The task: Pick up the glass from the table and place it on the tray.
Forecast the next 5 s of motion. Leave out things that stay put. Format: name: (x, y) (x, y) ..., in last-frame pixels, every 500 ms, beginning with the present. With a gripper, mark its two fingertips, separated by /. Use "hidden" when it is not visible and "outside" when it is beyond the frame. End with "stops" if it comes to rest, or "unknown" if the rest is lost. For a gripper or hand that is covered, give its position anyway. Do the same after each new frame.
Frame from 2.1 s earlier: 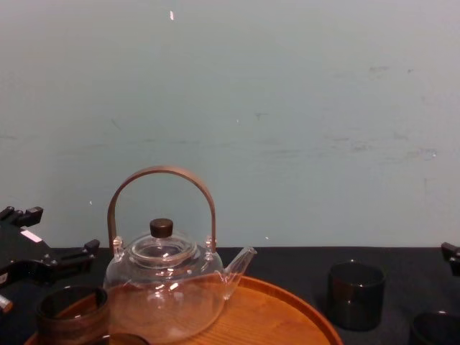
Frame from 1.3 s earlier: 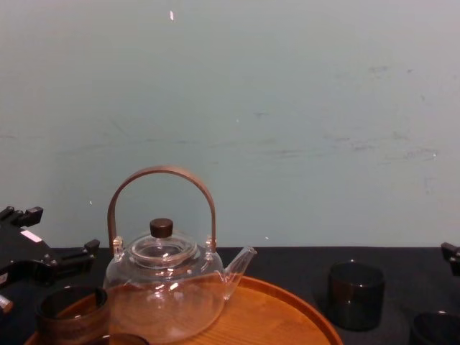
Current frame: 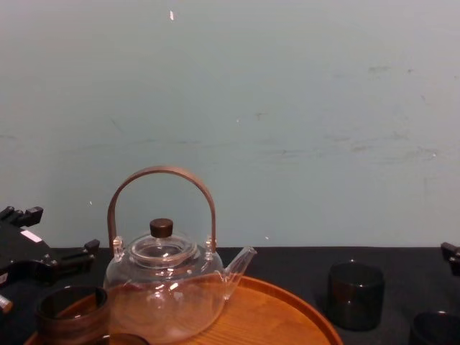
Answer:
right gripper: (443, 249)/(459, 224) outside outside outside outside outside outside outside outside outside (440, 344)/(458, 321)

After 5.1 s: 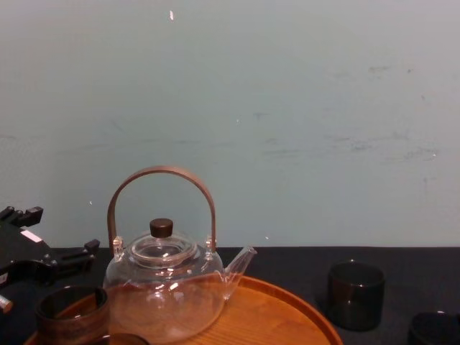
dark tinted glass: (437, 341) (423, 322) (409, 304) (374, 306) (323, 321) (273, 336) (249, 344) (246, 344) hidden hidden hidden
right gripper: (440, 344)/(458, 321) (422, 324)/(443, 296) (403, 303)/(427, 270) (367, 305)/(390, 273) (318, 322)/(338, 294) (269, 338)/(286, 314) (244, 344)/(260, 334) (238, 344)/(257, 344) (237, 344)/(259, 344) (239, 344)/(263, 343) (262, 344)/(284, 334)

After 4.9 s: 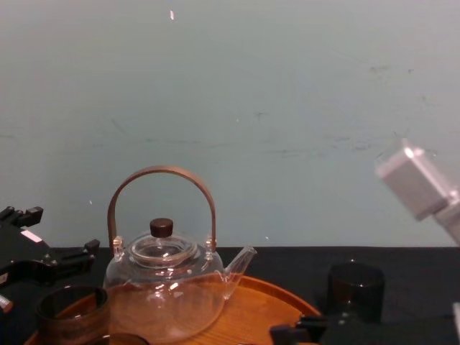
right gripper: (252, 344)/(273, 336) (303, 344)/(325, 325) (366, 334)/(388, 293) (399, 317)/(430, 281) (400, 307)/(435, 279) (395, 300)/(432, 277) (375, 298)/(412, 275) (355, 296)/(392, 274) (344, 292)/(383, 271) (338, 291)/(377, 270) (336, 292)/(372, 271)

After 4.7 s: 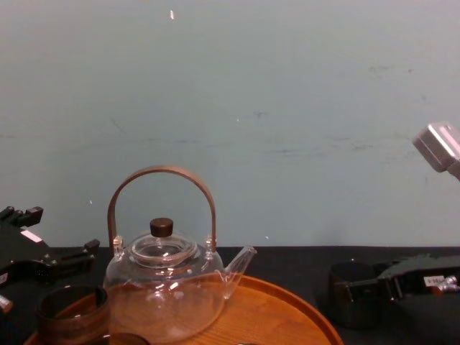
dark tinted glass: (356, 295) (355, 295) (354, 295) (357, 293) (365, 265) (338, 268) (301, 281) (278, 299) (277, 317) (276, 323) (273, 326)
right gripper: (336, 292)/(374, 271) (335, 292)/(371, 271) (334, 292)/(369, 272) (337, 289)/(372, 269) (347, 262)/(381, 239) (321, 267)/(352, 240) (286, 281)/(315, 249) (264, 301)/(291, 265) (261, 321)/(287, 283) (260, 327)/(288, 288) (260, 328)/(290, 287)

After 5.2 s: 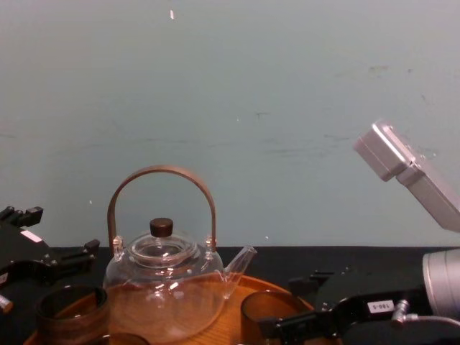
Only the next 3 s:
right gripper: (259, 328)/(290, 287) (267, 325)/(295, 285) (313, 309)/(336, 268) (353, 272)/(384, 237) (378, 263)/(416, 232) (393, 272)/(437, 245) (402, 278)/(450, 253)

